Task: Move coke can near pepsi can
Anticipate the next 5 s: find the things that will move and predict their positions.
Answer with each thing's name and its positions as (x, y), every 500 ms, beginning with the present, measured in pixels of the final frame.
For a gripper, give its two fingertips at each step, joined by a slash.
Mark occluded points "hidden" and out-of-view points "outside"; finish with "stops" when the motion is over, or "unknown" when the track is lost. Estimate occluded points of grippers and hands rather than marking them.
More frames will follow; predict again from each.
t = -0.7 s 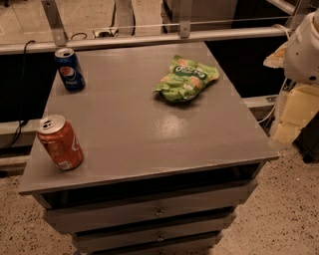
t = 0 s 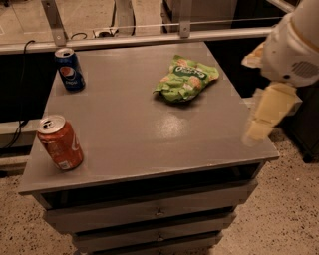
red coke can: (61, 143) (61, 143) (61, 143) (61, 143) (61, 143) (61, 143) (61, 143) (66, 129) (89, 101) (104, 78) (101, 70)
robot gripper: (249, 141)/(243, 62) (165, 131)/(171, 55) (133, 129)/(144, 54) (115, 138)/(129, 64) (83, 150)/(104, 81) (60, 157)/(84, 95) (44, 160)/(67, 109) (53, 140)/(70, 112) (78, 111)/(93, 84) (94, 87)/(108, 62) (90, 77)/(103, 56)

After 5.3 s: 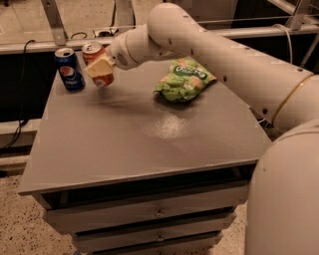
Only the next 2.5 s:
red coke can: (98, 64) (93, 68) (87, 72) (86, 74) stops
robot gripper: (87, 71)/(100, 52) (81, 74)/(95, 55) (75, 77)/(89, 59) (70, 83)/(89, 58) (76, 88)/(96, 55) (83, 88)/(103, 54)

